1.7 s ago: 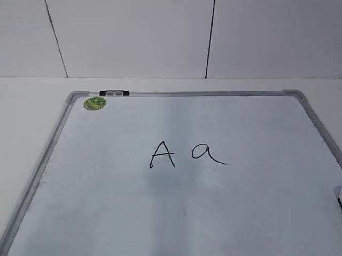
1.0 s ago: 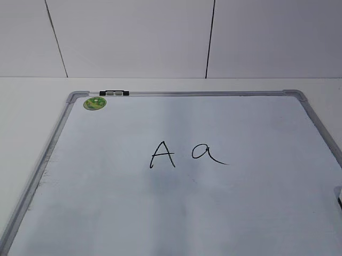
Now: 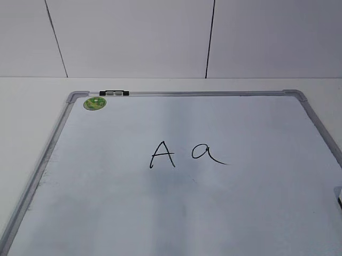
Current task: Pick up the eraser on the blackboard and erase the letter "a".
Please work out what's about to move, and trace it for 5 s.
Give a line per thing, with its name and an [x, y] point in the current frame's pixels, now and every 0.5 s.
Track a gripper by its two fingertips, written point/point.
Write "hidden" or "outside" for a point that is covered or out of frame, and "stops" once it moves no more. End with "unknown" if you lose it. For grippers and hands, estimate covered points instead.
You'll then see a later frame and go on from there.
robot's left gripper: outside outside outside outside outside outside outside/[36, 116] [7, 117]/[45, 117] [15, 112]/[50, 111] [30, 127]/[63, 126] [58, 135]/[87, 137]

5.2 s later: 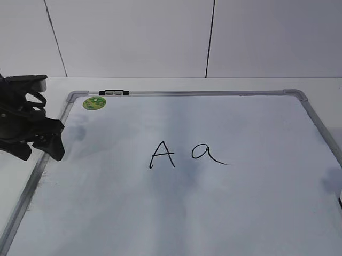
robot's left gripper: [66, 138]/[94, 140] [70, 140]/[98, 141] [62, 137]/[91, 135] [61, 138]/[90, 137] [61, 139]/[90, 138] [62, 146]/[87, 145] [69, 147]/[81, 146] stops

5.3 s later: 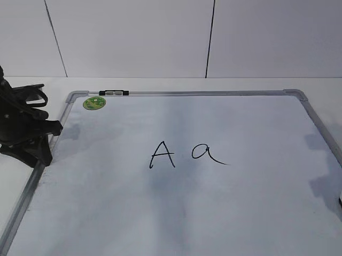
white eraser: [340, 199] [340, 199] [340, 199] [340, 199] [340, 199] [340, 199] [340, 199] [340, 199] [340, 199] hidden [340, 188]

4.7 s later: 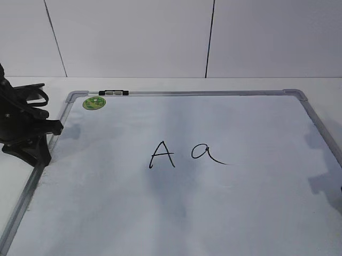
white eraser: [341, 189] [339, 188] [336, 167] [289, 156] [250, 141] [242, 145] [233, 148] [225, 151] [218, 154] [210, 157] [209, 156]
robot's right gripper: outside outside [329, 168]/outside [270, 153]/[300, 148] [233, 141]/[259, 132] [218, 143]/[242, 135] [214, 150]/[237, 142] [212, 153]/[235, 145] [196, 160]/[218, 148] [187, 163]/[210, 153] [199, 158]/[221, 145]

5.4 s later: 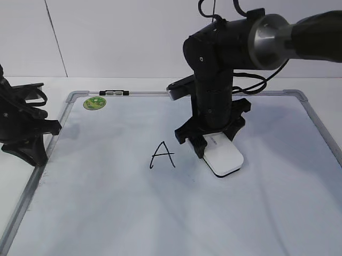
white eraser: [216, 151] [228, 145] [236, 140] [253, 132] [278, 129] [300, 133] [322, 138] [329, 141] [327, 143] [325, 145] [323, 145]
robot's right gripper: [203, 155]/[225, 142] [217, 149]/[239, 137] [217, 138]/[241, 129] [237, 125]/[263, 120] [276, 143]/[305, 139] [303, 143]/[333, 140] [309, 138]/[339, 135] [314, 139]/outside [312, 140]/[341, 136] [310, 148]/[339, 145] [311, 148]/[341, 144]

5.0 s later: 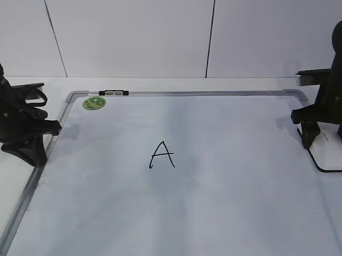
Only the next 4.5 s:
robot's left gripper: [70, 147]/[73, 147] [70, 147]/[73, 147] [70, 147]/[73, 147] [70, 147]/[73, 147] [60, 148]/[77, 148] [47, 130]/[72, 132] [34, 108]/[67, 111] [25, 79]/[60, 82] outside/[28, 19] outside
robot's right gripper: [311, 148]/[341, 144] [310, 148]/outside [304, 137]/[336, 134] [307, 118]/[340, 116] [314, 92]/outside [319, 80]/outside [323, 58]/outside outside outside outside

